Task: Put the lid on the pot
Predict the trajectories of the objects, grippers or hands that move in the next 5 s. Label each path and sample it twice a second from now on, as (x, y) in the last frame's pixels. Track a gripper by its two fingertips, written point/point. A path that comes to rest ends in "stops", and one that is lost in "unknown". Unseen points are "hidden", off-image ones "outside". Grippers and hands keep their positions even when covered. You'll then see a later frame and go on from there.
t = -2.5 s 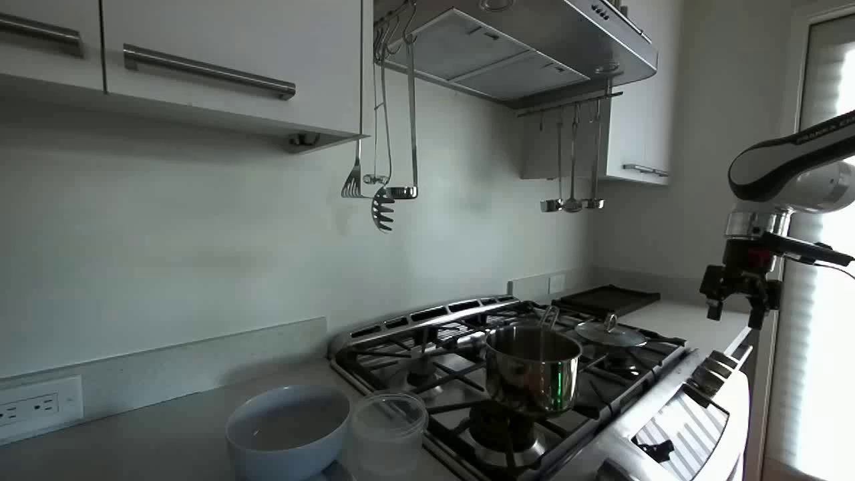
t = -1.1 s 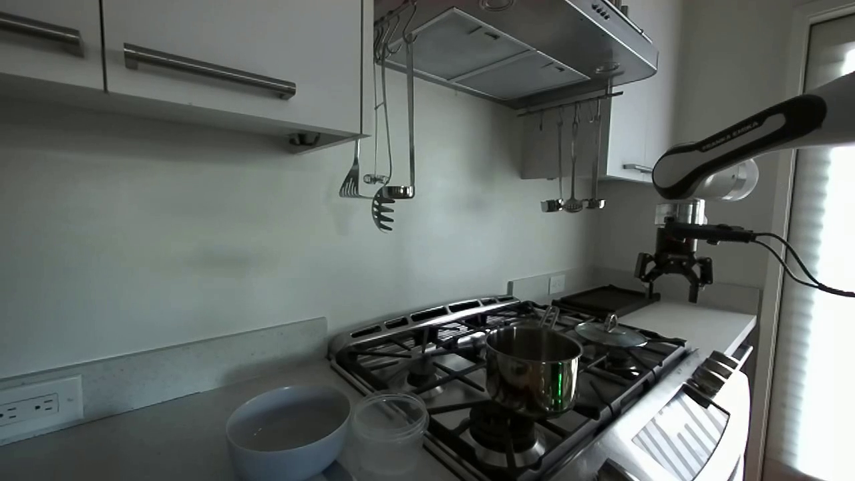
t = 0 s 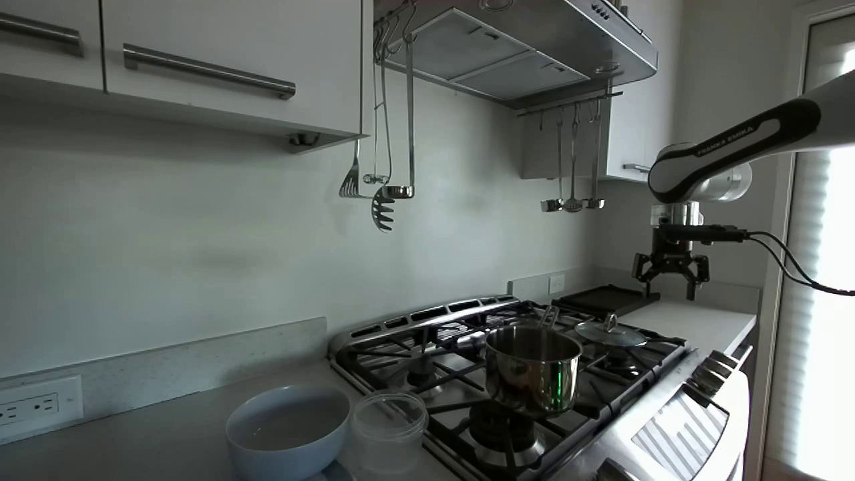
glass pot lid: (611, 333) (611, 333) (611, 333) (610, 333) (607, 332) (605, 329) (602, 313) (599, 296) (592, 285) (573, 287) (566, 290)
gripper: (688, 300)/(647, 299) (660, 306)/(622, 306) (645, 316)/(607, 313) (628, 316)/(593, 313) (612, 322)/(598, 321) (607, 320)/(602, 320) (604, 312)/(599, 312) (607, 286)/(602, 287) (593, 268)/(588, 269) (571, 273)/(567, 274) (568, 275)/(564, 276)

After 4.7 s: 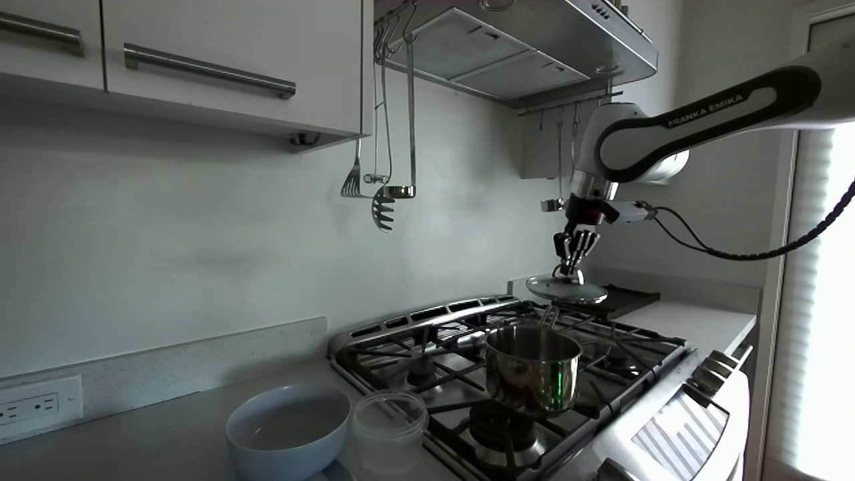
glass pot lid: (566, 287) (566, 291) (557, 294) (534, 300) (518, 314) (512, 322) (509, 327) (515, 328) (521, 329) stops
gripper: (568, 273)/(564, 274) (568, 275)/(564, 276) (561, 278)/(557, 279) (535, 281)/(533, 282) (516, 296)/(515, 298) (508, 305)/(508, 308) (507, 308)/(507, 311) (510, 309)/(510, 311) (520, 309)/(519, 311) stops

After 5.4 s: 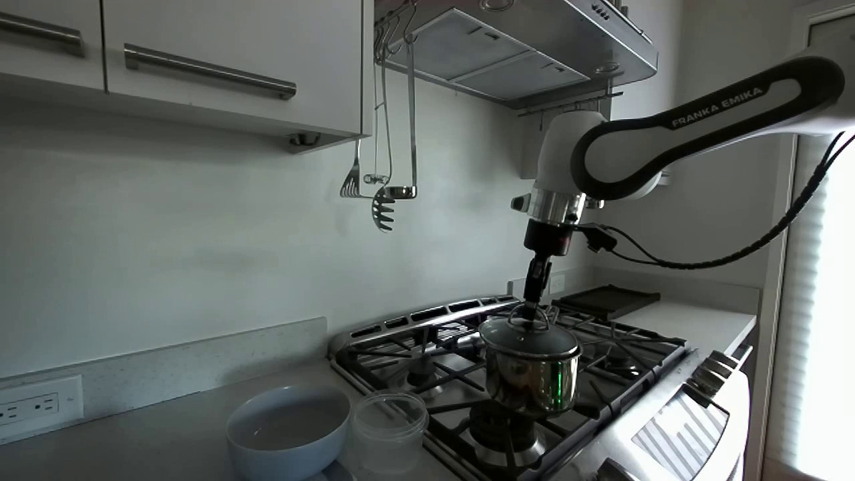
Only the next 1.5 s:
gripper: (528, 315)/(527, 317) (535, 319)/(534, 321) (532, 313)/(529, 320) (521, 266)/(512, 276)

